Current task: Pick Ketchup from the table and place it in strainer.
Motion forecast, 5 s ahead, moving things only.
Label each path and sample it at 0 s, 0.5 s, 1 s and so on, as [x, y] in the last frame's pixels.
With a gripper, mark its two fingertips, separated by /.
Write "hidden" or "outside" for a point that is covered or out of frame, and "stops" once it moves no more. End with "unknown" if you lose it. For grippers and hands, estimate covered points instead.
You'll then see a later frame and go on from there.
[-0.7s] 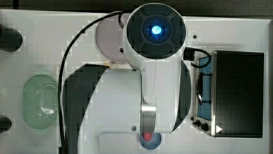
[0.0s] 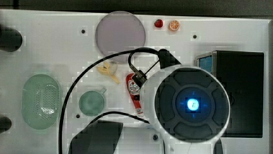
red ketchup bottle: [135, 92] [135, 92] [135, 92] [135, 92] hidden hidden hidden hidden [84, 93] [45, 92] [42, 98]
gripper: [166, 106]/[143, 83] [158, 101]/[137, 88] [151, 92]/[130, 90] [148, 86]/[129, 87] [146, 91]/[129, 92] [144, 94]/[129, 96] [143, 88]/[130, 90] [140, 87]/[123, 89] [89, 84]/[71, 86] [48, 99]/[32, 100] [52, 104]/[32, 102]

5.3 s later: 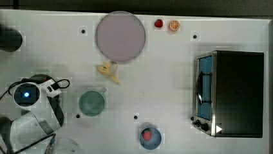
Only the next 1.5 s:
gripper: [53, 103]/[33, 99] [46, 102]/[21, 96] [62, 100]/[32, 87] [133, 85]/[112, 62]

